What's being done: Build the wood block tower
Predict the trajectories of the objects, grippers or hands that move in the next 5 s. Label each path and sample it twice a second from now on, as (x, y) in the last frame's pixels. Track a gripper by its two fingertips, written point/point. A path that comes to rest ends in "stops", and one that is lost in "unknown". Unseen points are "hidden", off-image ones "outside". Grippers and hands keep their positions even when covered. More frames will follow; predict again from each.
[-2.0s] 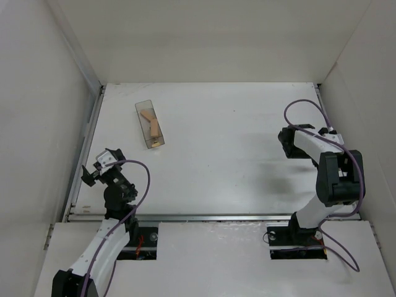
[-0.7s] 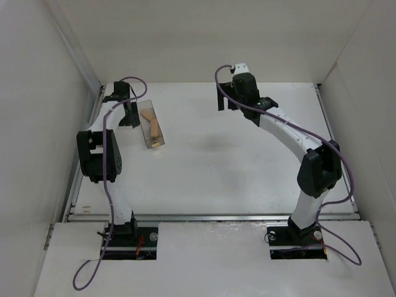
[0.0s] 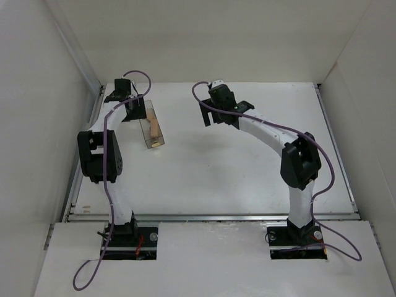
clear plastic box: (150, 124) (143, 123) (149, 125) (158, 127) (168, 129) (171, 129) (174, 128) (157, 125) (150, 127) stops
light wood block: (154, 128) (149, 129) (159, 129) (169, 131) (179, 132) (183, 133) (186, 135) stops
light wood block: (148, 116) (145, 116) (151, 121) (160, 127) (168, 132) (192, 128) (220, 123) (228, 121) (228, 121) hidden (228, 121)
dark striped wood block: (155, 135) (147, 135) (151, 136) (158, 140) (166, 143) (185, 153) (208, 165) (215, 169) stops
robot's left gripper: (131, 120)/(143, 118) (134, 125)/(135, 125) (149, 122)/(156, 130) (159, 127)/(168, 134) (154, 116)/(173, 124) (165, 131)/(169, 133) (169, 124)/(174, 128) (143, 127)/(148, 128) (136, 133)/(153, 132) (133, 107)/(151, 111) (157, 110)/(172, 116)
robot's right gripper: (208, 119)/(227, 113) (210, 119)/(229, 112) (216, 125)/(235, 118) (220, 125)/(239, 119) (220, 124)/(240, 118) (221, 122)/(241, 117) (224, 122)/(245, 117) (220, 126)/(240, 122) (213, 131)/(232, 127) (209, 166)/(222, 154) (212, 167)/(220, 159)

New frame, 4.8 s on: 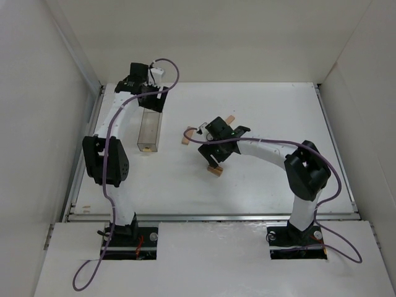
light wood block: (187, 135) (187, 135) (187, 135) (187, 135) (187, 135) (195, 145) (207, 154) stops
dark striped wood block: (215, 169) (215, 169) (217, 168) (221, 164) (225, 161) hidden hidden (254, 116) (245, 119) (231, 126) (227, 132)
robot's left gripper: (145, 104)/(162, 109) (161, 114)/(176, 120) (171, 125)/(185, 131) (178, 131)/(192, 138) (186, 134)/(192, 137) (190, 135)/(194, 138) (208, 152)/(208, 157) (211, 143)/(209, 158) (209, 119)/(211, 131) (215, 116)/(211, 130) (226, 124)/(222, 137)
robot's right gripper: (211, 166)/(222, 155) (211, 168)/(219, 160) (213, 174)/(221, 166) (212, 172)/(220, 165) (219, 162)/(225, 158) (247, 118)/(254, 117) (253, 122)/(260, 122) (250, 122)/(257, 122) (242, 113)/(247, 109) (224, 134)/(226, 126) (220, 137)/(222, 129)

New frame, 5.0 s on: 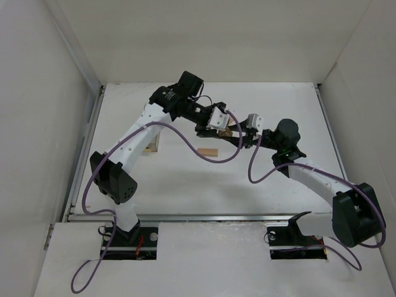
dark striped wood block: (226, 132) (226, 132) (212, 136) (207, 146) stops
robot's left gripper: (226, 124)/(222, 137) (225, 129)/(223, 135) (212, 133)/(211, 139) (208, 143)/(207, 148) (209, 143)/(208, 148) (208, 145)/(208, 150) (208, 144)/(208, 150) (207, 144)/(207, 149) (207, 145)/(207, 150) (207, 145)/(207, 151) (206, 134)/(207, 154)
robot's right gripper: (220, 137)/(222, 129) (220, 137)/(222, 129) (226, 149)/(235, 127) (235, 159)/(245, 137) (236, 159)/(246, 138) (236, 159)/(246, 138) (236, 159)/(246, 138) (236, 159)/(246, 138) (235, 159)/(246, 138) (236, 159)/(247, 138) (238, 147)/(253, 131)

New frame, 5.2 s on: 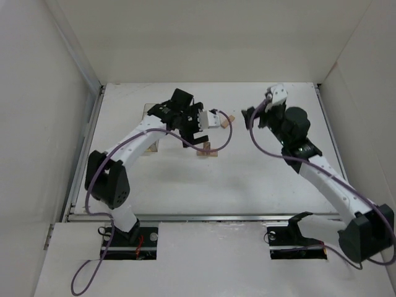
light wood block: (228, 121) (228, 121) (228, 121) (228, 121) (228, 121) (225, 113) (216, 119) (205, 140) (208, 142) (208, 144) (207, 145)
robot's left gripper: (194, 121)/(197, 143) (136, 92)/(159, 101) (133, 100)/(156, 105) (134, 101)/(157, 106) (134, 101)/(158, 106) (134, 103)/(158, 108) (119, 113)/(143, 114) (116, 117)/(140, 117) stops
robot's right gripper: (242, 109)/(263, 100) (235, 71)/(255, 76) (227, 92)/(241, 101) (221, 116)/(233, 125) (226, 122)/(230, 124) (229, 115)/(234, 114) (211, 131)/(212, 126) (207, 141)/(207, 136) (209, 144)/(209, 139) (209, 147)/(208, 142) (208, 149)/(208, 144)

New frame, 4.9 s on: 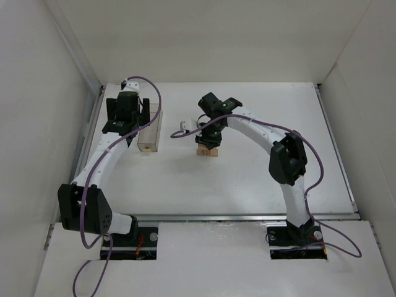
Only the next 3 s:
robot's right gripper: (208, 149)/(208, 144) (208, 149)/(208, 144) (208, 148)/(207, 143) (208, 148)/(208, 143) (208, 154)/(206, 136) (256, 76)/(281, 76) (299, 81)/(318, 98)

